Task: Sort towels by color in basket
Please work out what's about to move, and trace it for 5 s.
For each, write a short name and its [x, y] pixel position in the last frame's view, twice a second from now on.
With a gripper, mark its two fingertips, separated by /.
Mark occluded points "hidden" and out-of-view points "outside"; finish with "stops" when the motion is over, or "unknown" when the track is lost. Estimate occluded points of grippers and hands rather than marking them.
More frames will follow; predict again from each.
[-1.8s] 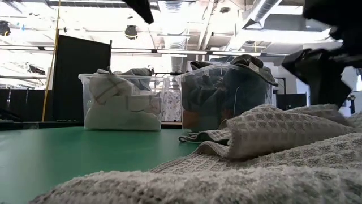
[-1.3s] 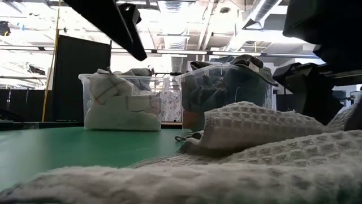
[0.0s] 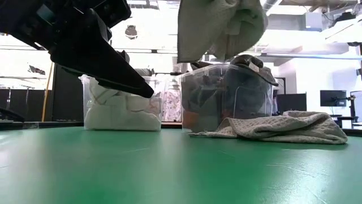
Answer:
beige waffle towel: [221, 24] [192, 25] [163, 27] [144, 50] [135, 74] [135, 74] [135, 74] [135, 74] [135, 75] [134, 82] [131, 90]
robot's left gripper: [156, 84]/[149, 74] [155, 86]/[147, 77] [152, 79]/[157, 81] [146, 90]/[146, 93] [139, 91]/[138, 93] [139, 92]/[139, 92] [141, 87]/[138, 88] [133, 22]/[141, 25] [132, 36]/[138, 37] [135, 76]/[142, 78] [129, 109]/[136, 109]
robot's right gripper: [227, 5]/[228, 5] outside [177, 16]/[177, 16] [151, 39]/[152, 39] [147, 78]/[148, 78] [145, 81]/[148, 83] [150, 52]/[156, 57] [182, 26]/[184, 34] [238, 6]/[231, 22] outside/[260, 8] [285, 26]/[273, 34]

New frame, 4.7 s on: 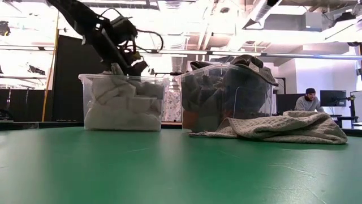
beige waffle towel with loop: [279, 128] [279, 128] [279, 128] [274, 129] [256, 123] [230, 106] [210, 58] [199, 32] [194, 32] [177, 29] [145, 31]
robot's left gripper: [134, 95]/[141, 94] [129, 102]/[137, 101] [136, 57]/[143, 52] [141, 38]/[146, 30] [150, 21]/[148, 9] [168, 22]/[157, 9] [197, 40]/[186, 22] [210, 10]/outside [209, 6]/outside [199, 4]/[198, 1] [152, 6]/[154, 7]
robot's right gripper: outside/[266, 7] [295, 56]/[285, 57] [305, 108]/[297, 101] [289, 126]/[286, 124] [277, 146]/[273, 143] [264, 127]/[263, 127] [225, 43]/[223, 45] [201, 2]/[200, 4] outside outside/[201, 3] outside/[220, 0]

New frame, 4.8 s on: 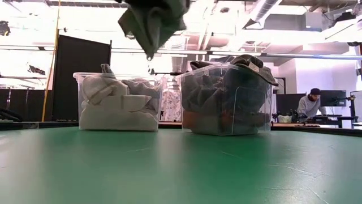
beige waffle towel with loop: [154, 18] [132, 51] [125, 76] [127, 84] [127, 79] [128, 75] [128, 78] [128, 82] stops
robot's left gripper: [170, 1]/outside [139, 27]/[142, 28] [128, 82]/[131, 82] [124, 107]/[128, 107] [123, 83]/[133, 79] [116, 53]/[125, 45] [128, 50]/[135, 43] [131, 90]/[142, 88] [131, 67]/[141, 60] [111, 29]/[116, 18] [120, 25]/[116, 8]
robot's right gripper: outside outside/[224, 9] outside/[227, 9] [238, 4]/[232, 15] [239, 7]/[233, 18] [246, 4]/[241, 14] [282, 0]/[271, 15] [304, 2]/[289, 19] outside/[298, 12] outside outside

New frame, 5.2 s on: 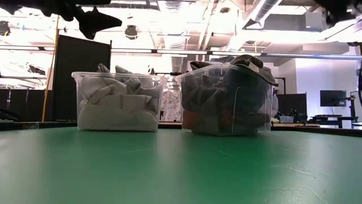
robot's left gripper: [123, 17]/outside [116, 22]/[102, 4] [104, 60]/[86, 51] [101, 70]/[83, 63] [99, 78]/[80, 73] [92, 94]/[72, 94] [86, 105]/[64, 108] stops
robot's right gripper: outside outside/[308, 2] [293, 37]/[288, 47] [281, 53]/[283, 63] [281, 55]/[283, 65] stops

